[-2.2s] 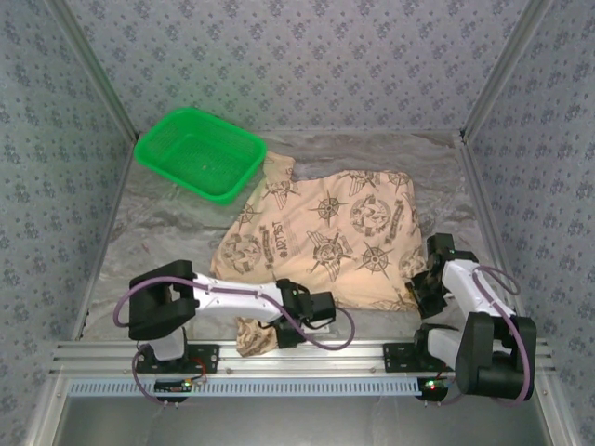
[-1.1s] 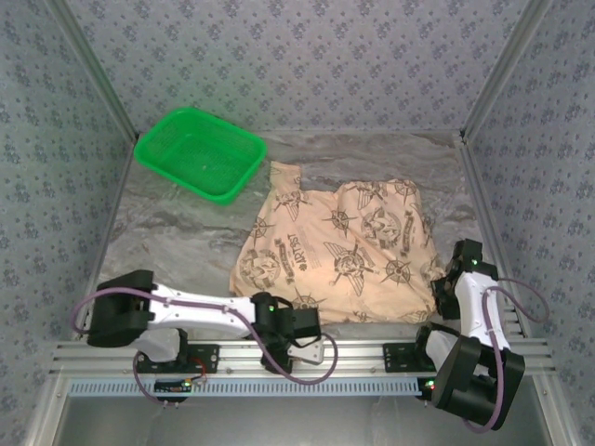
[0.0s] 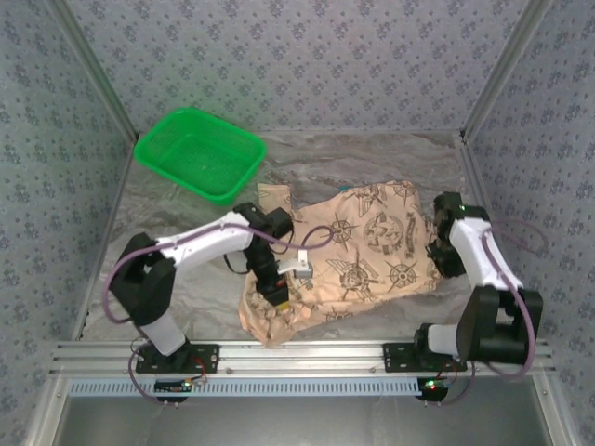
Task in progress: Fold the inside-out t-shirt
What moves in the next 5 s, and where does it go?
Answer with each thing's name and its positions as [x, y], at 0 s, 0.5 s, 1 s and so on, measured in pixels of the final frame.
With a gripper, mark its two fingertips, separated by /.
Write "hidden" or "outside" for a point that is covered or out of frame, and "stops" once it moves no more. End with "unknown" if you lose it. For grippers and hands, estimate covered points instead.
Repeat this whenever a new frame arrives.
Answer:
peach printed t-shirt: [339, 257] [338, 254] [335, 253] [333, 253] [325, 249] [325, 249] [325, 250] [318, 251] [313, 251] stops
folded teal shirt: [375, 216] [375, 216] [375, 216] [375, 216] [375, 216] [375, 216] [372, 217] [366, 220] stops
robot's left gripper: [285, 308]/[285, 308] [285, 254]/[288, 260] [265, 290]/[281, 293] [243, 314]/[250, 312] [206, 286]/[209, 286] [226, 285]/[240, 282] [232, 306]/[233, 305] [216, 300]/[216, 300] [209, 296]/[210, 296] [207, 294]/[207, 294] [204, 292]/[205, 292]
robot's right gripper: [446, 272]/[446, 273] [432, 243]/[441, 255] [421, 257]/[438, 272] [413, 278]/[422, 287] [394, 299]/[402, 306] [421, 278]/[430, 295] [427, 288]/[431, 294] [411, 269]/[427, 279] [412, 299]/[416, 301] [396, 298]/[406, 303] [394, 296]/[406, 301]

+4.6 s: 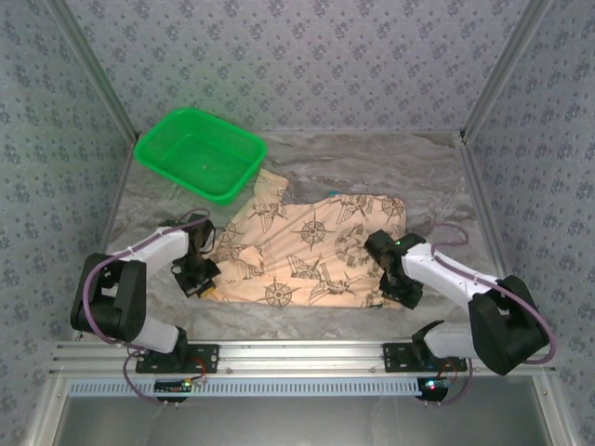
peach printed t-shirt: [311, 251] [308, 251] [305, 251] [302, 252] [299, 252] [295, 253] stops
folded teal shirt: [364, 221] [363, 221] [361, 222] [360, 222] [357, 223] [353, 224] stops
robot's left gripper: [207, 294]/[207, 294] [204, 292]/[205, 292] [204, 292]/[204, 292] [200, 291]/[201, 291] [193, 293]/[193, 293] [191, 294]/[191, 293] [189, 297]/[194, 292] [186, 291]/[197, 280] [192, 301]/[200, 293] [191, 302]/[192, 301] [184, 306]/[190, 299]
robot's right gripper: [396, 299]/[407, 304] [393, 295]/[405, 301] [393, 299]/[402, 303] [392, 303]/[394, 304] [390, 284]/[391, 284] [374, 288]/[384, 289] [374, 302]/[374, 302] [366, 270]/[377, 272] [244, 248]/[255, 240] [232, 245]/[234, 243] [237, 248]/[247, 241]

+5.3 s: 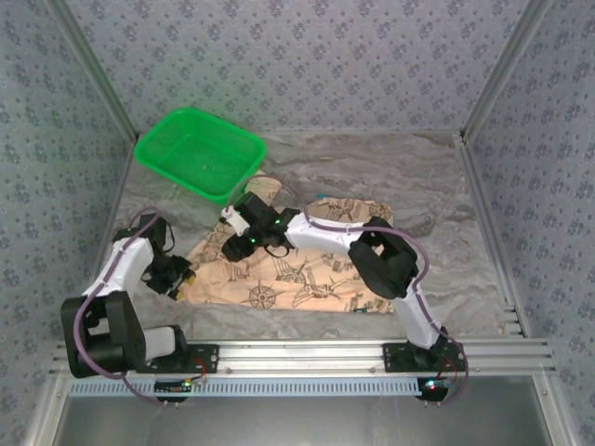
peach printed t-shirt: [294, 255] [294, 255] [293, 255] [294, 255] [297, 255] [310, 270] [310, 271] [310, 271] [310, 271] [308, 268] [308, 267]
robot's left gripper: [182, 295]/[190, 285] [189, 296]/[190, 294] [183, 305]/[183, 305] [178, 297]/[186, 287] [208, 260]/[221, 253] [225, 243]/[245, 235] [255, 197]/[278, 194] [262, 191]/[288, 191] [270, 190]/[272, 190] [263, 173]/[264, 173] [257, 172]/[258, 172]
robot's right gripper: [226, 253]/[236, 245] [236, 258]/[238, 257] [250, 244]/[252, 244] [266, 245]/[276, 240] [342, 298]/[348, 298] [360, 313]/[374, 316] [395, 230]/[408, 239] [386, 214]/[399, 218] [390, 203]/[390, 203] [387, 202]/[398, 204] [384, 208]/[391, 209]

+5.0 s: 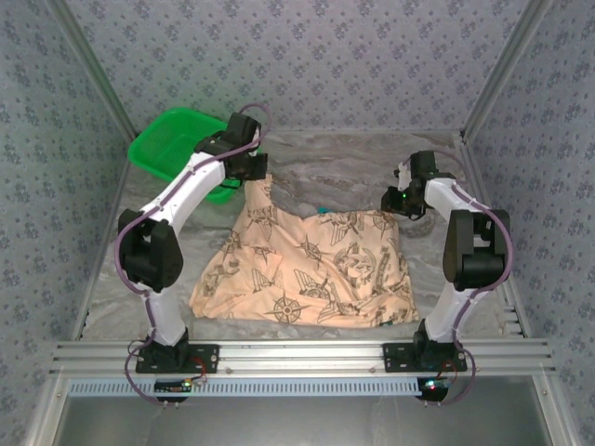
peach printed t-shirt: [308, 267] [308, 267] [308, 267] [308, 267] [308, 269] [306, 278] [305, 284] stops
robot's left gripper: [257, 172]/[258, 172] [256, 172]/[257, 172] [255, 174]/[256, 174] [253, 182]/[253, 182] [243, 184]/[244, 184] [227, 238]/[227, 238] [217, 283]/[224, 276] [205, 277]/[222, 261] [216, 257]/[228, 252] [208, 268]/[215, 265] [217, 256]/[227, 252]
robot's right gripper: [384, 208]/[391, 209] [386, 211]/[388, 212] [387, 217]/[390, 217] [397, 206]/[397, 206] [404, 211]/[404, 211] [405, 256]/[405, 256] [409, 287]/[413, 291] [385, 256]/[397, 260] [362, 265]/[370, 268] [401, 257]/[413, 263] [380, 252]/[394, 248]

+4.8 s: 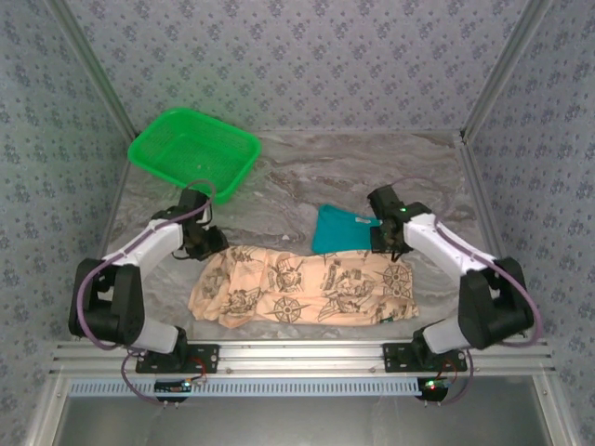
robot's left gripper: [215, 253]/[224, 249] [220, 262]/[229, 258] [219, 263]/[223, 261] [218, 263]/[222, 261] [217, 264]/[220, 262] [214, 264]/[217, 262] [214, 264]/[217, 262] [216, 264]/[218, 262] [216, 263]/[219, 262] [206, 269]/[217, 261] [199, 276]/[208, 269]
robot's right gripper: [380, 246]/[395, 246] [386, 252]/[398, 245] [413, 247]/[419, 244] [387, 249]/[402, 248] [407, 254]/[416, 255] [407, 251]/[419, 256] [395, 262]/[398, 264] [393, 243]/[394, 243] [420, 250]/[421, 253] [359, 225]/[365, 225] [259, 257]/[271, 251]

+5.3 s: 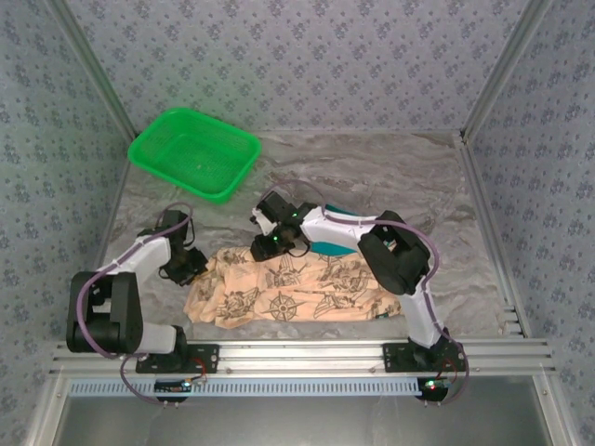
peach printed t-shirt: [300, 285] [300, 284] [298, 280] [298, 280] [298, 280] [298, 280] [309, 282] [322, 285] [323, 286] [324, 290] [325, 293]
robot's left gripper: [197, 278]/[202, 274] [190, 279]/[200, 269] [193, 273]/[202, 264] [197, 259]/[205, 250] [221, 228]/[241, 220] [229, 243]/[251, 239] [232, 236]/[232, 235] [231, 235]/[239, 233] [243, 238]/[262, 237] [241, 249]/[241, 249] [213, 263]/[219, 260]
robot's right gripper: [256, 257]/[264, 255] [246, 247]/[247, 246] [239, 239]/[240, 239] [207, 258]/[213, 252] [305, 221]/[320, 215] [401, 253]/[418, 262] [417, 265]/[417, 265] [439, 277]/[441, 279] [433, 273]/[445, 284] [439, 290]/[439, 290] [440, 280]/[448, 289]

